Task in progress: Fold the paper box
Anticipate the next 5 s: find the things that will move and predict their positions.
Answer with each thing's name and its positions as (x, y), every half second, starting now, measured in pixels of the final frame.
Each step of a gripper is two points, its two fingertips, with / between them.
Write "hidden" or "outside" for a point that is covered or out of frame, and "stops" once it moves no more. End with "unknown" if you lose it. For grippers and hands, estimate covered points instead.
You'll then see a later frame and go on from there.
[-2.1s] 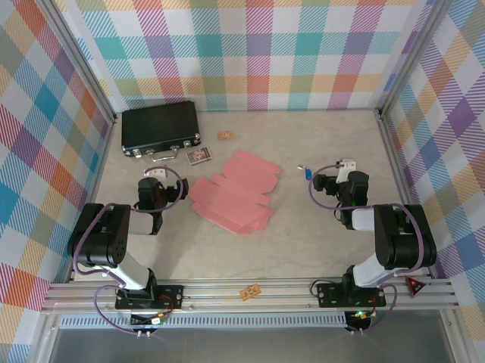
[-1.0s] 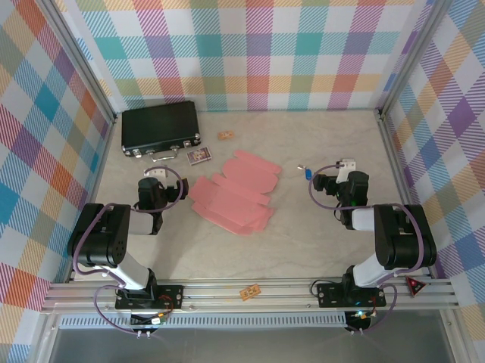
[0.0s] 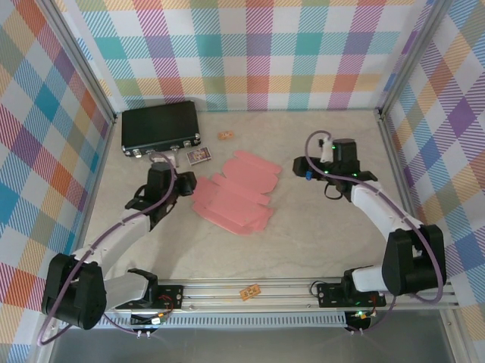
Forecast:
pink paper box: (236, 194) (236, 194) (236, 193) (241, 193) (249, 195) (252, 196) (254, 196) (257, 196) stops
robot's left gripper: (183, 178)/(191, 176) (228, 198)/(228, 198) (235, 209)/(235, 209) (226, 207)/(226, 207) (225, 193)/(227, 193) (231, 185)/(236, 184) (231, 196)/(231, 196) (239, 186)/(239, 186) (244, 186)/(246, 186) (230, 156)/(238, 155) (228, 157)/(238, 156)
robot's right gripper: (297, 164)/(319, 166) (262, 165)/(264, 165) (253, 174)/(253, 174) (263, 186)/(265, 186) (267, 207)/(270, 207) (264, 206)/(268, 206) (274, 202)/(275, 202) (268, 215)/(270, 215) (263, 216)/(266, 216) (262, 181)/(264, 182) (260, 187)/(263, 188)

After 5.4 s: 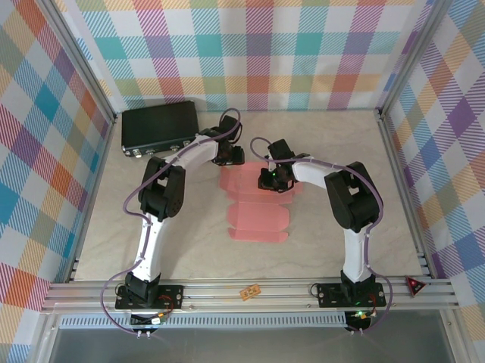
robot's left gripper: (228, 161)/(238, 161) (235, 164)/(241, 163) (239, 165)/(246, 165) (242, 163)/(250, 163) (228, 163)/(237, 163) (246, 186)/(247, 186) (243, 194)/(243, 194) stops
robot's right gripper: (260, 187)/(262, 188) (259, 187)/(261, 187) (258, 187)/(260, 187) (257, 186)/(259, 187) (260, 183)/(264, 184) (279, 162)/(288, 164) (285, 166)/(294, 168) (283, 165)/(291, 167) (276, 163)/(283, 165) (271, 162)/(278, 164) (276, 159)/(283, 161)

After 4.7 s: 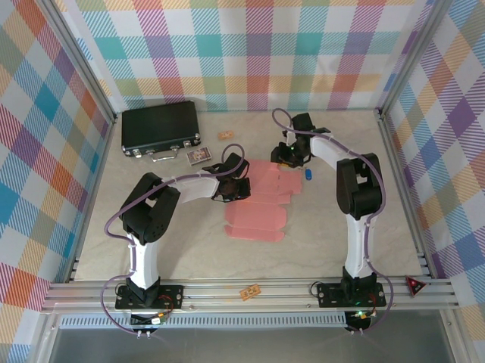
robot's left gripper: (244, 194)/(244, 194) (236, 187)/(244, 185) (213, 188)/(225, 187) (219, 198)/(230, 196) (225, 195)/(232, 194) (232, 192)/(239, 191) (235, 191)/(241, 191) (243, 184)/(243, 184) (252, 194)/(252, 194) stops
robot's right gripper: (272, 162)/(279, 164) (271, 168)/(279, 169) (262, 197)/(267, 197) (262, 203)/(267, 203) (260, 203)/(265, 203) (260, 202)/(264, 203) (259, 202)/(264, 202) (272, 190)/(277, 190) (285, 196)/(293, 198) (282, 198)/(290, 200) (278, 198)/(286, 201)

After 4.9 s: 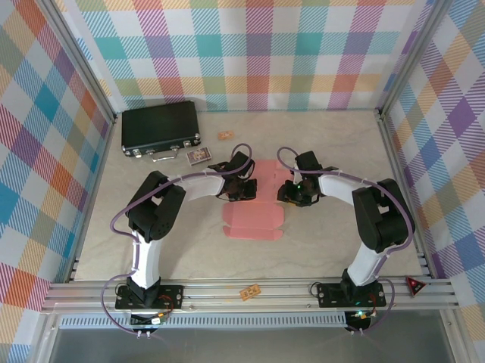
pink paper box: (254, 195) (254, 195) (254, 195) (254, 197) (254, 197) (252, 198) (254, 204) stops
robot's left gripper: (252, 196)/(252, 196) (252, 196)/(252, 196) (252, 196)/(252, 196) (248, 193)/(253, 192) (242, 210)/(242, 210) (235, 218)/(235, 218) (227, 216)/(227, 216) (227, 211)/(227, 211) (238, 212)/(238, 212) stops
robot's right gripper: (280, 199)/(287, 202) (274, 196)/(279, 198) (267, 194)/(271, 195) (271, 173)/(276, 174) (261, 174)/(263, 174) (262, 185)/(264, 186) (267, 198)/(270, 198) (268, 170)/(275, 169) (275, 171)/(285, 167) (273, 179)/(283, 175) (271, 183)/(279, 179)

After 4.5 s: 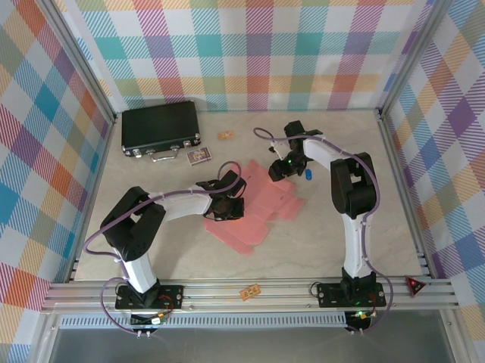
pink paper box: (254, 205) (254, 205) (254, 205) (256, 201) (258, 198) (259, 194) (257, 189) (257, 186) stops
robot's left gripper: (237, 215)/(237, 215) (237, 215)/(237, 215) (237, 215)/(237, 215) (237, 215)/(237, 215) (238, 214)/(238, 214) (249, 204)/(249, 204) (230, 208)/(235, 207) (229, 214)/(229, 214) (233, 212)/(234, 212) (237, 213)/(237, 213) (212, 201)/(223, 198)
robot's right gripper: (274, 179)/(283, 174) (271, 183)/(279, 179) (272, 181)/(277, 179) (273, 178)/(276, 176) (274, 175)/(274, 175) (272, 166)/(273, 166) (271, 159)/(271, 159) (267, 161)/(267, 161) (264, 165)/(264, 164) (260, 165)/(260, 164) (259, 164)/(259, 163)

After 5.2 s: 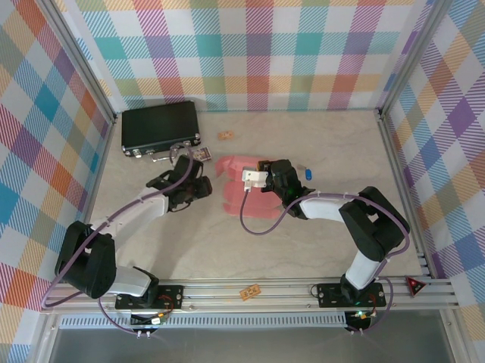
robot's left gripper: (191, 190)/(205, 186) (202, 171)/(215, 171) (216, 164)/(221, 164) (222, 168)/(224, 168) (226, 169)/(228, 169) (224, 167)/(227, 166) (223, 166)/(230, 165) (194, 153)/(207, 150) (200, 162)/(210, 159) (210, 172)/(218, 170) (217, 175)/(222, 174)

